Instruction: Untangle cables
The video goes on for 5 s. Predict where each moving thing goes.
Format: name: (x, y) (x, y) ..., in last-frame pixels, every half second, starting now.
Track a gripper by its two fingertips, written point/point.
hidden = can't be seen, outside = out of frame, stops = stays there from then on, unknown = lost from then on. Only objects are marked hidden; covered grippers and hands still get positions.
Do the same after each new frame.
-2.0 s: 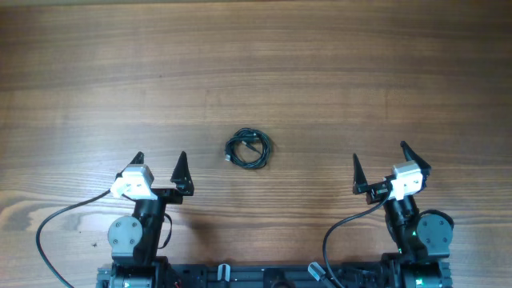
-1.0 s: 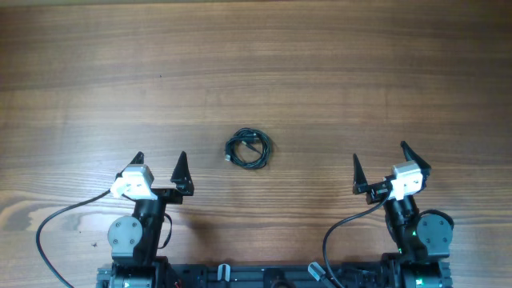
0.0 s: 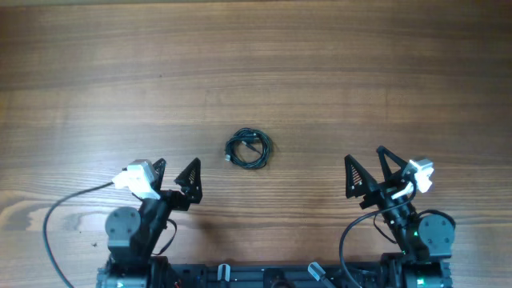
long black cable: (249, 148) (249, 148) (249, 148) (249, 148) (249, 148) (249, 148) (249, 148) (251, 149) (257, 144) (267, 127) (300, 115)
thin black cable: (249, 148) (249, 148) (249, 148) (249, 148) (249, 148) (249, 148) (249, 148) (252, 152) (260, 153) (273, 148) (286, 149)
short black USB cable: (249, 148) (249, 148) (249, 148) (249, 148) (249, 148) (249, 148) (249, 148) (252, 152) (255, 155) (258, 156) (262, 159)
robot's left gripper: (164, 159)/(197, 159) (185, 143)/(215, 141) (199, 145)/(238, 142) (172, 122)/(216, 114) (161, 124)/(198, 114) (167, 121)/(204, 111) (166, 122)/(204, 112) (165, 125)/(205, 115) (164, 128)/(204, 118) stops
robot's right gripper: (348, 156)/(378, 148) (320, 155)/(332, 142) (302, 159)/(331, 155) (274, 172)/(306, 161) (220, 169)/(244, 142) (222, 168)/(242, 149) (245, 168)/(257, 159) (259, 165)/(259, 165) (268, 138)/(269, 138) (237, 41)/(237, 41) (334, 14)/(335, 14)

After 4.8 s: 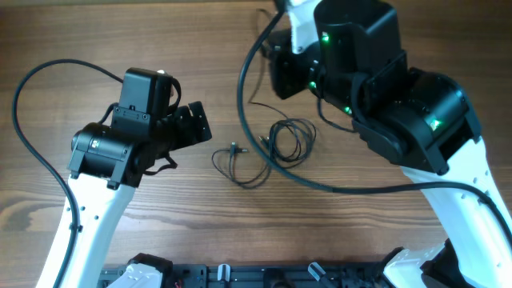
long black cable: (276, 112) (336, 119) (362, 123) (364, 122) (363, 120) (351, 120) (322, 114) (300, 117) (280, 122) (260, 128) (260, 128)
thin black cable: (282, 147) (292, 153) (304, 164) (312, 172) (312, 172) (306, 167) (233, 139) (214, 133) stops
short black USB cable: (261, 158) (264, 160) (271, 164) (278, 169) (280, 170) (278, 168) (223, 152) (206, 147) (204, 146) stops
robot's left gripper: (163, 130)/(205, 119) (164, 133)/(203, 122) (225, 136)/(255, 149) (290, 155)/(304, 180) (324, 144)/(334, 167) (318, 156)/(318, 156) (208, 115)/(208, 115) (175, 116)/(175, 116) (185, 117)/(185, 117) stops
robot's right gripper: (272, 38)/(273, 38) outside outside outside outside outside outside outside outside (331, 83)/(375, 77) (276, 123)/(313, 130)

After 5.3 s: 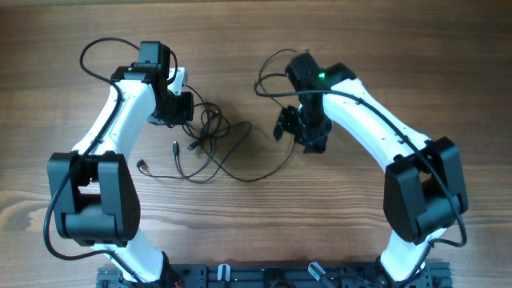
long black cable: (260, 128) (260, 128) (260, 128) (263, 126) (285, 115) (307, 105) (329, 94) (356, 87) (383, 80) (404, 74) hidden
thin black cable: (211, 134) (211, 134) (211, 134) (215, 135) (235, 138) (255, 140) (272, 145) (279, 156) (287, 167) (293, 176) (293, 176)
short black USB cable: (202, 146) (202, 146) (202, 146) (203, 148) (212, 158) (220, 169) (227, 177) (225, 176) (223, 175) stops
robot's left gripper: (186, 118)/(186, 118) (186, 118)/(186, 118) (187, 117)/(187, 117) (187, 117)/(187, 117) (188, 117)/(188, 117) (187, 117)/(187, 117) (253, 124)/(270, 141) (299, 138)/(307, 161) (289, 136)/(289, 137) (256, 124)/(268, 132) (256, 125)/(267, 132)
robot's right gripper: (279, 140)/(305, 151) (285, 157)/(306, 167) (273, 150)/(284, 154) (299, 143)/(300, 143) (362, 27)/(363, 27) (418, 5)/(418, 5) (374, 4)/(375, 3) (371, 13)/(371, 13) (418, 13)/(419, 13) outside outside

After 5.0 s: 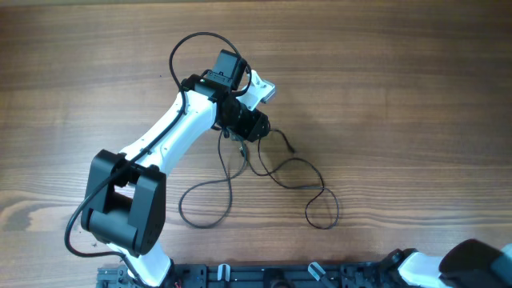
thin black cable: (293, 176) (293, 176) (293, 176) (293, 176) (293, 176) (293, 176) (294, 177) (294, 177) (283, 110) (276, 75) (288, 112)
short black USB cable: (221, 174) (221, 174) (221, 174) (221, 174) (221, 174) (222, 174) (227, 171) (231, 169) (247, 112) (262, 98) (279, 152)
robot's left gripper: (256, 124)/(267, 132) (256, 127)/(266, 133) (257, 126)/(266, 132) (208, 93)/(221, 94) (156, 99)/(175, 96) (144, 106)/(164, 103) (145, 111)/(164, 107) stops
robot's right gripper: outside outside (491, 124)/(501, 163) (334, 100)/(366, 106) (252, 150)/(277, 127) (216, 165)/(250, 158) (201, 173)/(235, 170) (246, 167)/(247, 167) (255, 86)/(256, 86) (294, 48)/(298, 48) (275, 58)/(288, 56)

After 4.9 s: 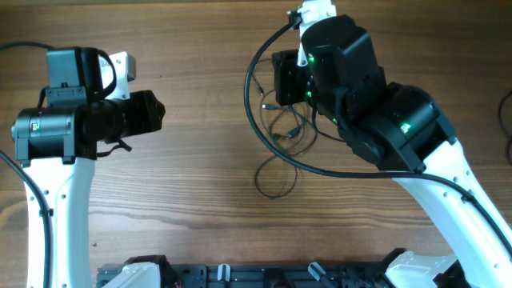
thin black cable: (288, 112) (286, 112) (286, 112) (298, 93) (318, 50) (362, 58) (420, 141) (440, 119) (460, 95) (470, 97) (474, 107)
short black USB cable: (279, 152) (278, 150) (278, 150) (269, 146) (248, 134) (274, 146) (280, 152) (285, 156) (291, 161) stops
robot's left gripper: (143, 112)/(163, 109) (143, 114)/(164, 110) (143, 114)/(164, 111) (143, 114)/(164, 110) (147, 116)/(164, 113) (202, 132)/(216, 137) (239, 147)/(252, 156) (239, 148)/(252, 157) (237, 155)/(249, 164) stops
robot's right gripper: (275, 57)/(288, 54) (279, 108)/(302, 103) (285, 113)/(308, 107) (302, 123)/(302, 122) (367, 6)/(368, 5) outside outside outside outside outside (500, 101)/outside

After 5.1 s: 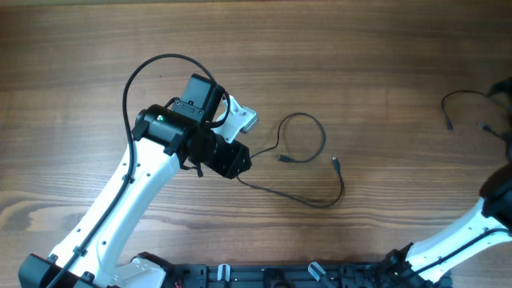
thin black cable: (475, 108) (475, 108) (475, 108) (486, 109) (494, 111) stops
robot's left gripper: (237, 157)/(250, 166) (238, 156)/(250, 164) (238, 155)/(250, 164) (238, 156)/(250, 164) (238, 156)/(250, 164) (237, 153)/(253, 164) (234, 118)/(267, 138) (193, 115)/(233, 123) (135, 116)/(175, 109) (130, 111)/(170, 104) (131, 113)/(171, 106)
robot's right gripper: (486, 94)/(503, 130) (428, 81)/(429, 81) (416, 111)/(416, 111) (469, 121)/(470, 121) outside (490, 154)/(491, 163) (357, 112)/(368, 124) (301, 137)/(316, 136) (298, 122)/(333, 118) (229, 178)/(252, 147) (242, 200)/(238, 159)

